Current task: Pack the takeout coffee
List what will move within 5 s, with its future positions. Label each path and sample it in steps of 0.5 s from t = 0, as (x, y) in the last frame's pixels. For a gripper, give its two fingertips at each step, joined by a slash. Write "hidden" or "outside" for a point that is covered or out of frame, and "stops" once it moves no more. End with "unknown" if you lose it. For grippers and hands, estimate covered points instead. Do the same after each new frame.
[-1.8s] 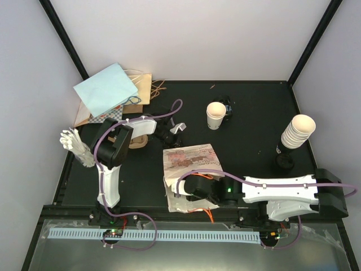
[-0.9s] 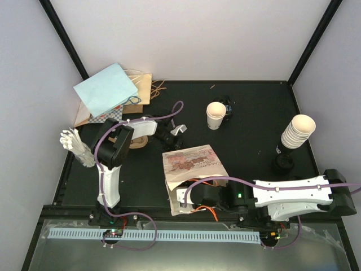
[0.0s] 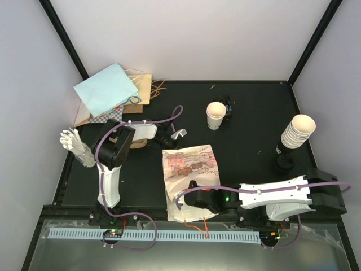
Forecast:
printed paper bag with orange handles: (190, 181) (193, 180) (193, 180) (193, 180) (194, 180) (196, 180) (201, 181) (202, 182) (203, 183) (204, 185) (205, 186)
robot's left gripper: (187, 157)/(187, 157) (187, 158)/(188, 157) (183, 146)/(189, 145) (170, 153)/(180, 152) (159, 155)/(173, 152) (165, 164)/(175, 156) (171, 165)/(180, 155) (171, 164)/(181, 154) (175, 159)/(184, 152) (180, 162)/(187, 157) (181, 162)/(188, 157)
robot's right gripper: (188, 188)/(186, 174) (188, 186)/(186, 171) (190, 186)/(188, 170) (190, 188)/(188, 172) (190, 189)/(189, 173) (190, 190)/(188, 174) (190, 191)/(189, 175) (193, 198)/(191, 182) (199, 203)/(195, 187) (198, 198)/(195, 183) (199, 197)/(194, 183)

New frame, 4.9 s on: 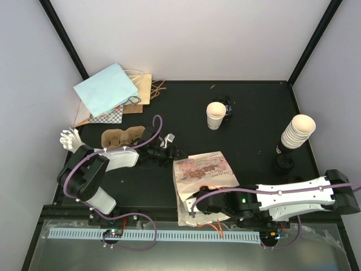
robot's right gripper: (199, 198)/(195, 183) (197, 196)/(193, 182) (196, 194)/(192, 179) (196, 191)/(192, 177) (195, 190)/(191, 175) (195, 187)/(193, 172) (193, 185)/(191, 170) (193, 189)/(191, 174) stops

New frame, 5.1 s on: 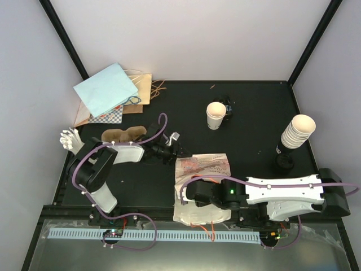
printed paper bag with orange handles: (202, 188) (205, 185) (205, 185) (205, 184) (204, 184) (201, 174) (200, 166) stops
robot's left gripper: (186, 161)/(192, 156) (186, 163)/(192, 157) (187, 164)/(192, 158) (187, 164)/(193, 159) (184, 164)/(191, 159) (171, 151)/(178, 146) (166, 154)/(174, 149) stops
robot's right gripper: (195, 192)/(193, 176) (198, 189)/(195, 173) (197, 188)/(194, 173) (195, 189)/(193, 174) (194, 188)/(192, 172) (192, 185)/(191, 168) (192, 178)/(191, 163) (191, 178)/(190, 163) (190, 179)/(189, 163) (188, 181)/(188, 165) (189, 182)/(188, 167)

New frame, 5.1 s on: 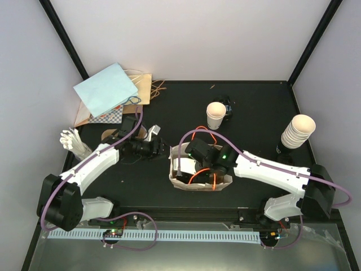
printed paper bag with orange handles: (200, 167) (199, 168) (199, 168) (200, 170) (200, 170) (197, 169) (198, 164) (198, 161) (199, 158) (199, 156) (199, 154)
brown cardboard cup carrier: (201, 178) (201, 178) (200, 178) (200, 177) (200, 177) (198, 171) (198, 167) (199, 165) (199, 163) (199, 162) (199, 159)
robot's left gripper: (165, 156)/(173, 151) (165, 156)/(173, 151) (165, 156)/(173, 151) (165, 156)/(173, 151) (165, 156)/(173, 151) (163, 158)/(173, 153) (159, 153)/(170, 149) (165, 137)/(172, 143) (174, 131)/(181, 144) (183, 126)/(189, 140) (191, 127)/(194, 135)
robot's right gripper: (189, 182)/(188, 166) (189, 183)/(188, 168) (189, 184)/(188, 168) (192, 188)/(191, 165) (194, 187)/(192, 163) (193, 184)/(193, 159) (193, 182)/(193, 157) (190, 177)/(192, 150) (193, 175)/(196, 148) (194, 170)/(199, 143) (196, 160)/(204, 134)

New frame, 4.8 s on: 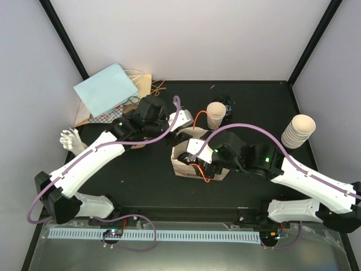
printed paper bag with orange handles: (199, 155) (199, 152) (199, 149) (197, 150) (194, 152) (191, 153) (187, 151) (184, 145) (185, 140) (183, 131) (182, 121)
coffee cup with black lid: (187, 161) (188, 158) (190, 155) (187, 154) (183, 158) (177, 157) (173, 160) (172, 152) (174, 153) (174, 145) (174, 136)
brown cardboard cup carrier: (199, 160) (199, 157) (200, 153) (198, 149) (194, 152) (189, 151) (185, 156) (182, 145) (184, 147) (183, 138) (181, 127)
robot's left gripper: (187, 126)/(191, 137) (194, 129)/(194, 131) (192, 129)/(192, 129) (187, 132)/(187, 132) (182, 133)/(182, 133) (178, 133)/(178, 133) (175, 132)/(175, 132) (173, 127)/(173, 127) (169, 123)/(169, 123) (167, 118)/(167, 118) (164, 112)/(164, 112)
robot's right gripper: (194, 165)/(201, 138) (198, 153)/(209, 128) (204, 135)/(219, 113) (216, 116)/(238, 101) (219, 116)/(241, 103) (213, 126)/(238, 110) (212, 136)/(236, 120) (212, 143)/(234, 126) (233, 123)/(262, 116) (231, 121)/(256, 114) (229, 130)/(251, 121)

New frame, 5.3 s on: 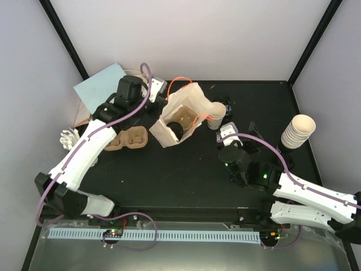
printed paper bag with orange handles: (180, 116) (178, 110) (176, 104) stops
brown cardboard cup carrier: (180, 121) (178, 117) (177, 112) stops
robot's left gripper: (166, 102)/(166, 102) (165, 90)/(165, 90) (162, 87)/(167, 86) (145, 83)/(165, 79) (135, 77)/(156, 75) (127, 70)/(149, 69) (110, 106)/(134, 105) (112, 147)/(133, 144) (120, 156)/(140, 153) (124, 156)/(143, 154) (126, 145)/(145, 147)
robot's right gripper: (229, 132)/(252, 123) (229, 134)/(253, 125) (228, 135)/(253, 126) (227, 136)/(251, 127) (224, 144)/(246, 133) (219, 152)/(239, 139) (216, 151)/(239, 138) (219, 129)/(244, 123) (230, 125)/(252, 123) (225, 137)/(246, 136) (225, 123)/(245, 124)

